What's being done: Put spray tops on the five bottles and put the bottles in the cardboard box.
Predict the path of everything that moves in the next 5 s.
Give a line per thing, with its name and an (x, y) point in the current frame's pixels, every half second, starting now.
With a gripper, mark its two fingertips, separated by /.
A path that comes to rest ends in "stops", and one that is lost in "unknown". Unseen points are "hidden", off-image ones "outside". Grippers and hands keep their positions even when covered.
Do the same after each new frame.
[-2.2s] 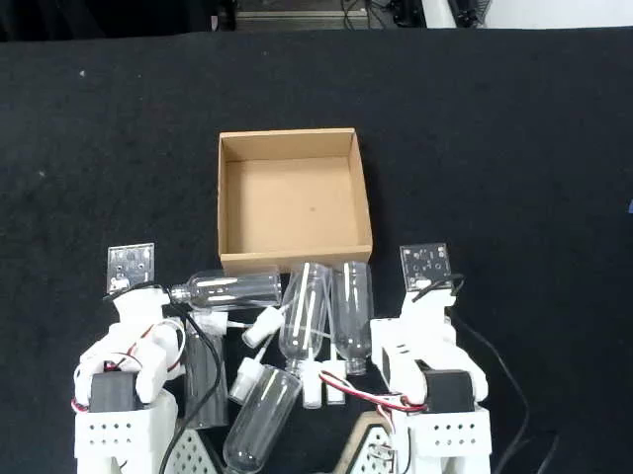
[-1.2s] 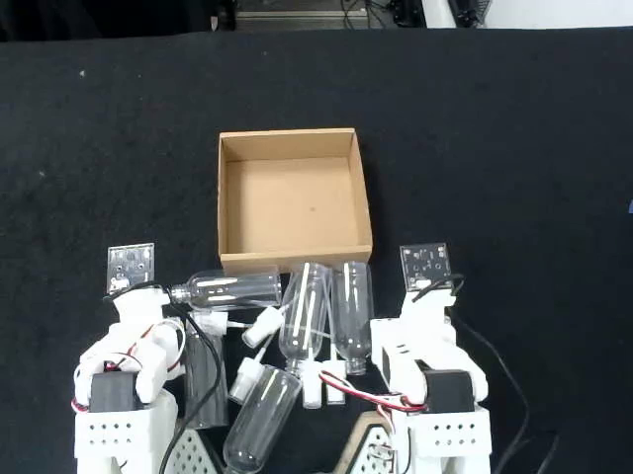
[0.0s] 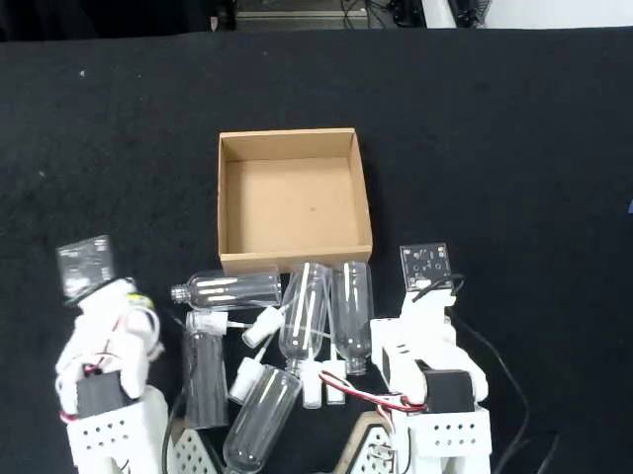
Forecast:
clear plastic bottle: (205, 372) (205, 372) (205, 372) (209, 371) (209, 370) (201, 362) (194, 353) (186, 345) (187, 346) (187, 349) (176, 355)
left gripper: (140, 318)/(150, 309) (157, 316)/(168, 308) (173, 315)/(185, 307) (205, 324)/(230, 327) (203, 322)/(233, 325) (176, 315)/(201, 313) (150, 308)/(168, 302) (124, 301)/(136, 290) (153, 327)/(170, 336) (177, 347)/(197, 375) (168, 345)/(185, 384)

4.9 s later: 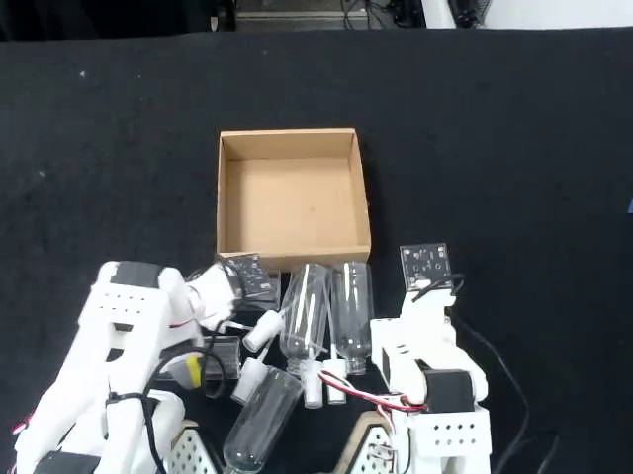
clear plastic bottle: (185, 355) (142, 355) (124, 343) (122, 345) (120, 348) (103, 355) (77, 365) hidden hidden (24, 375) hidden
left gripper: (179, 347)/(196, 385) (126, 341)/(143, 378) (56, 322)/(75, 312) (78, 329)/(100, 316) (100, 335)/(125, 319) (85, 342)/(109, 322) (46, 348)/(66, 323) (55, 358)/(82, 335) (50, 354)/(85, 334) (29, 340)/(69, 321) (21, 339)/(71, 329)

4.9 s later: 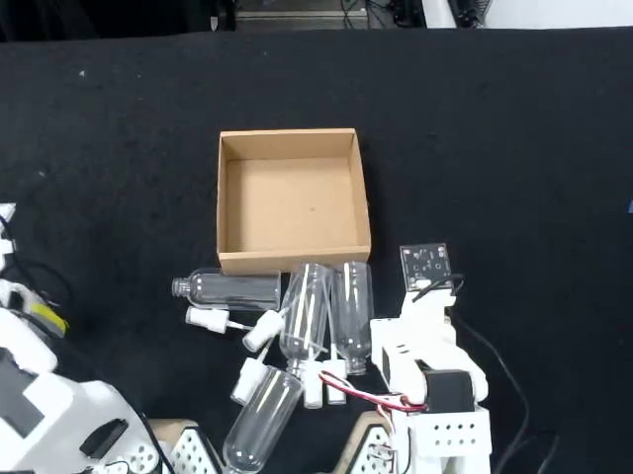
clear plastic bottle: hidden (46, 344) (45, 345) (41, 360) hidden (38, 387) (36, 389) (39, 390) (39, 390) (39, 391) (52, 352)
left gripper: (20, 341)/(68, 328) (26, 331)/(80, 331) (27, 327)/(77, 329) (26, 328)/(72, 326) (20, 345)/(69, 354) (17, 367)/(57, 378) (17, 373)/(62, 386) (22, 371)/(77, 386) (22, 371)/(78, 387) (23, 372)/(72, 388) (38, 335)/(83, 345)
right gripper: (394, 334)/(404, 334) (394, 334)/(404, 334) (394, 334)/(404, 334) (386, 288)/(397, 287) (371, 295)/(380, 289) stops

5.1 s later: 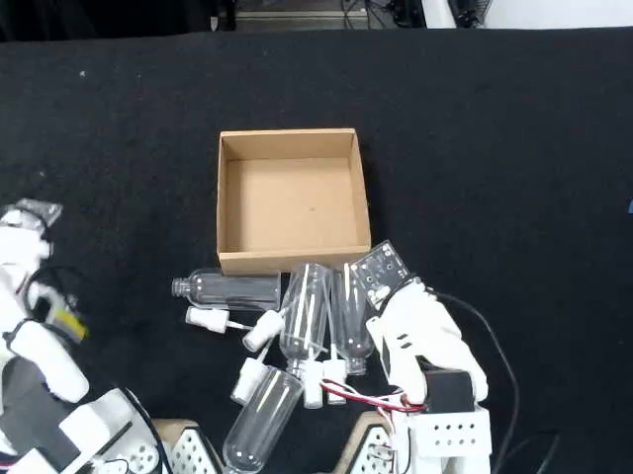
clear plastic bottle: (55, 343) (71, 329) (82, 318) (77, 319) (57, 333) (52, 330) (52, 330) (52, 330) (48, 320) (63, 266) (162, 217)
white spray top with tube: (266, 328) (266, 328) (266, 328) (266, 328) hidden hidden hidden hidden hidden (364, 109) (393, 91)
left gripper: (42, 326)/(86, 334) (54, 306)/(100, 309) (59, 286)/(97, 279) (48, 289)/(82, 277) (26, 308)/(54, 293) (21, 304)/(49, 290) (21, 304)/(49, 290) (21, 304)/(49, 290) (15, 293)/(43, 280) (34, 230)/(73, 217) (128, 186)/(192, 182)
right gripper: (371, 299)/(380, 293) (374, 285)/(384, 279) (332, 299)/(340, 290) (270, 340)/(274, 322) (261, 350)/(264, 322) (264, 345)/(262, 317) (266, 341)/(260, 317) (262, 335)/(258, 317) (216, 277)/(219, 260) (321, 138)/(351, 123) (389, 76)/(424, 71)

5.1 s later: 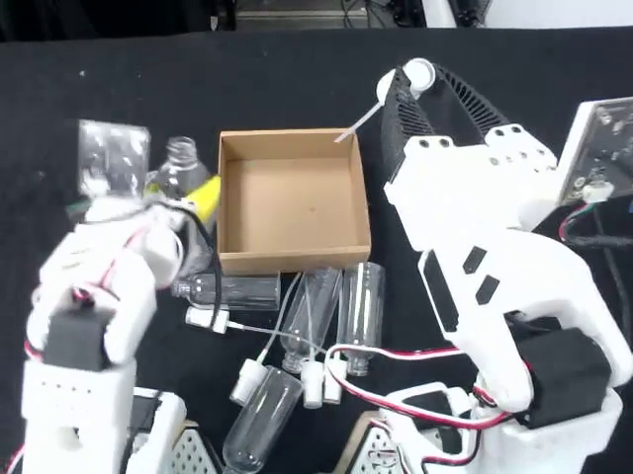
clear plastic bottle: (186, 207) (201, 217) (216, 227) (227, 235) (227, 235) (226, 235) (225, 235) (225, 235) (226, 235) (226, 229) (228, 219)
white spray top with tube: (401, 87) (351, 98) (301, 109) (258, 122) (241, 142) (230, 157) (223, 169) (224, 177) (225, 180) (222, 179) (217, 175)
left gripper: (150, 179)/(220, 177) (170, 186)/(234, 189) (189, 194)/(249, 202) (205, 199)/(260, 212) (205, 199)/(259, 212) (204, 200)/(258, 213) (202, 201)/(257, 213) (203, 200)/(257, 213) (205, 199)/(258, 213) (204, 193)/(259, 205) (202, 183)/(261, 193)
right gripper: (399, 68)/(433, 65) (346, 83)/(381, 74) (294, 98)/(329, 83) (248, 115)/(281, 94) (225, 134)/(255, 117) (211, 152)/(239, 134) (202, 168)/(231, 148) (199, 172)/(235, 149) (207, 181)/(231, 164) (272, 179)/(287, 168) (373, 162)/(388, 156)

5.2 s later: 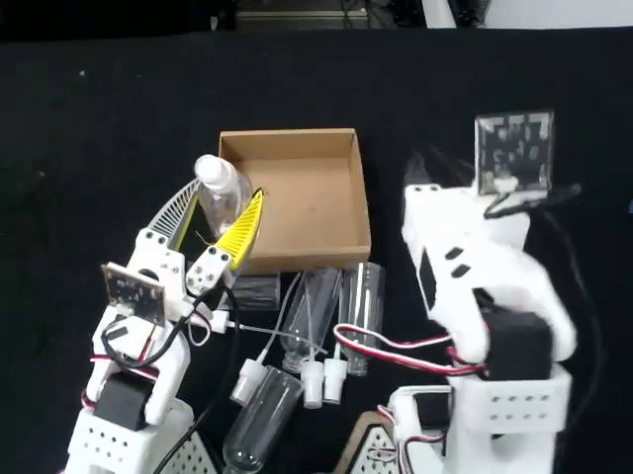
clear plastic bottle: (228, 215) (231, 192) (233, 169) (235, 146) (237, 147) (239, 150) (240, 158) stops
white spray top with tube: (216, 174) (216, 145) (216, 116) (217, 87) (219, 88) (221, 93) (223, 104) (220, 108) (222, 110) (226, 118) (230, 125)
left gripper: (201, 179)/(262, 189) (204, 158)/(261, 164) (207, 137)/(259, 140) (210, 116)/(258, 116) (213, 114)/(259, 114) (215, 118)/(260, 118) (216, 129)/(259, 128) (214, 128)/(257, 129) (215, 129)/(261, 130) (215, 130)/(266, 133) (215, 131)/(270, 135)
right gripper: (413, 155)/(429, 151) (414, 167)/(430, 165) (415, 179)/(430, 178) (416, 192)/(430, 192) stops

